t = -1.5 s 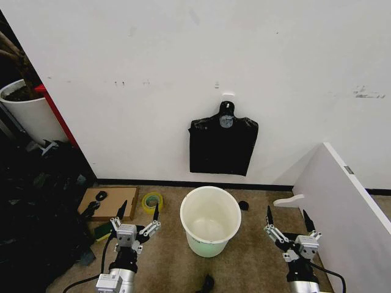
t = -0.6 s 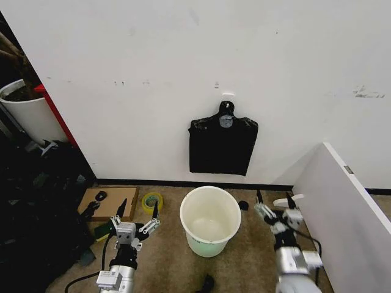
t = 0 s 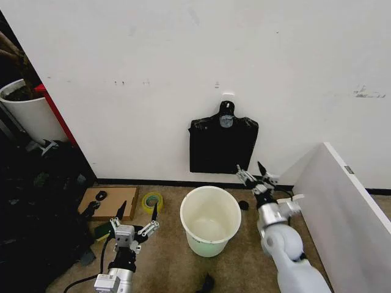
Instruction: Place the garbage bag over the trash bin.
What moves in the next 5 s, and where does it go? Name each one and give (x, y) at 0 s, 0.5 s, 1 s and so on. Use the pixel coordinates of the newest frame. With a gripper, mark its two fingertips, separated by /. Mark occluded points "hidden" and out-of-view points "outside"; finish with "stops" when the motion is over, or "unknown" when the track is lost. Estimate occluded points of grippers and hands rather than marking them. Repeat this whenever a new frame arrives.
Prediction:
robot's left gripper: (126, 202)/(155, 204) (121, 203)/(149, 204) (115, 202)/(144, 202) (115, 200)/(144, 200) (113, 199)/(143, 199) (113, 199)/(143, 199) (115, 198)/(144, 198) (118, 200)/(147, 200) stops
robot's right gripper: (255, 160)/(237, 157) (236, 142)/(222, 139) (231, 128)/(218, 125) (232, 125)/(219, 122) (231, 122)/(219, 119) (227, 121)/(222, 119) (225, 123)/(225, 123) (223, 135)/(223, 135) (225, 152)/(224, 152) (220, 167)/(220, 167) (217, 178)/(216, 178)

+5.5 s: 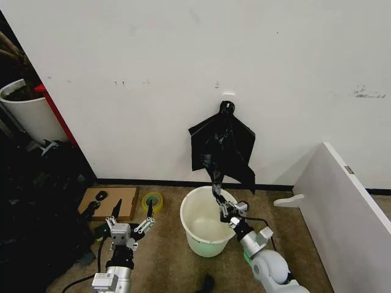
black plastic garbage bag: (225, 151) (220, 155) (224, 158) (222, 160) (222, 160) (224, 159) stops
robot's left gripper: (122, 200)/(150, 200) (122, 200)/(150, 201) (122, 201)/(150, 201) (123, 201)/(151, 202) (123, 201)/(151, 202) (127, 197)/(155, 199) (145, 169)/(171, 177) (177, 148)/(198, 165) (190, 149)/(207, 168) (200, 152)/(214, 171) (201, 157)/(210, 170)
robot's right gripper: (215, 192)/(215, 192) (213, 201)/(213, 201) (211, 208)/(211, 208) (206, 216)/(206, 216) (203, 219)/(203, 219) (204, 209)/(204, 209) (201, 201)/(201, 201) (202, 197)/(202, 197) (202, 196)/(202, 197) (205, 196)/(205, 196) (206, 195)/(206, 195)

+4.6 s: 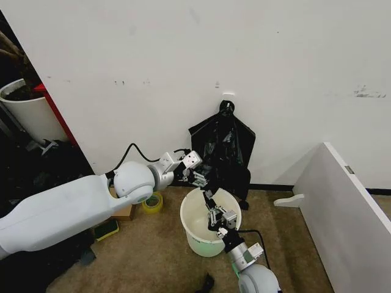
black plastic garbage bag: (222, 156) (223, 156) (223, 156) (218, 155) (207, 152) (207, 152) (207, 153) (206, 153) (207, 153) (208, 155) (212, 159)
robot's left gripper: (200, 154)/(213, 173) (201, 158)/(209, 169) (203, 160)/(203, 160) (197, 154)/(197, 154) (191, 154)/(191, 154) (190, 155)/(190, 155) (188, 155)/(188, 156) (188, 156)/(189, 156) (186, 156)/(186, 157) (179, 149)/(179, 149) (173, 161)/(173, 161)
robot's right gripper: (205, 195)/(205, 195) (206, 195)/(206, 195) (208, 194)/(208, 194) (209, 191)/(207, 192) (237, 186)/(220, 190) (235, 168)/(213, 177) (221, 161)/(205, 168) (217, 160)/(206, 164) (215, 160)/(215, 160) (222, 148)/(222, 148) (231, 158)/(231, 158)

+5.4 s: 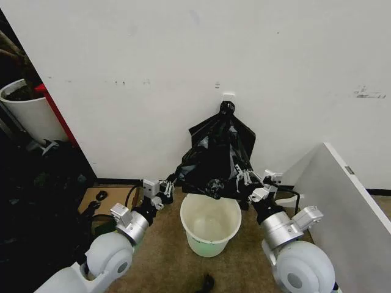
black plastic garbage bag: (215, 163) (215, 174) (214, 185) (213, 193) (211, 199) stops
robot's left gripper: (178, 171)/(178, 171) (181, 183)/(181, 183) (185, 187)/(185, 187) (182, 184)/(182, 184) (188, 193)/(188, 193) (191, 204)/(191, 204) (184, 198)/(189, 200) (180, 192)/(197, 203) (179, 179)/(198, 197) (187, 177)/(204, 194) (196, 172)/(213, 188)
robot's right gripper: (236, 157)/(235, 157) (232, 174)/(232, 174) (233, 178)/(233, 178) (230, 185)/(230, 185) (228, 193)/(228, 193) (234, 204)/(234, 204) (238, 204)/(238, 204) (239, 198)/(239, 198) (230, 193)/(230, 193) (229, 193)/(229, 193) (232, 192)/(232, 192)

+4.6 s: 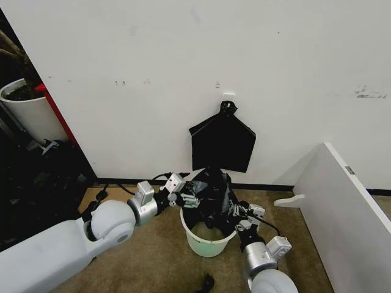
robot's left gripper: (189, 174)/(207, 191) (196, 172)/(213, 186) (196, 176)/(206, 185) (198, 183)/(198, 183) (199, 176)/(199, 176) (212, 176)/(212, 176) (193, 164)/(200, 167) (199, 151)/(216, 160) (196, 165)/(216, 175) (198, 176)/(211, 183) (201, 180)/(203, 181)
robot's right gripper: (230, 194)/(230, 194) (232, 192)/(232, 192) (233, 191)/(232, 191) (233, 190)/(233, 190) (238, 196)/(238, 196) (246, 194)/(246, 194) stops

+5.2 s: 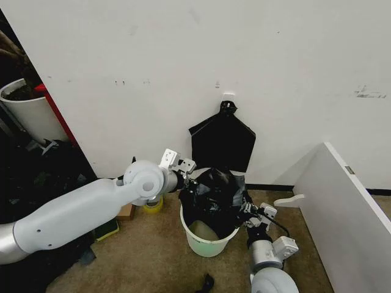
black plastic garbage bag: (214, 200) (216, 199) (218, 200) (220, 206) (218, 212) (215, 218) (214, 218) stops
robot's left gripper: (199, 181)/(199, 181) (200, 166)/(201, 166) (189, 176)/(189, 176) (191, 195)/(192, 195) (174, 206)/(174, 206) (169, 220)/(169, 220) (166, 222)/(166, 222) (179, 217)/(183, 220) (177, 215)/(189, 230) (187, 211)/(199, 229) (192, 220)/(197, 227)
robot's right gripper: (245, 192)/(245, 192) (252, 193)/(252, 192) (254, 201)/(254, 201) (254, 216)/(254, 216) (246, 234)/(246, 234) (244, 242)/(243, 242) (242, 248)/(242, 248) (242, 243)/(241, 243) stops

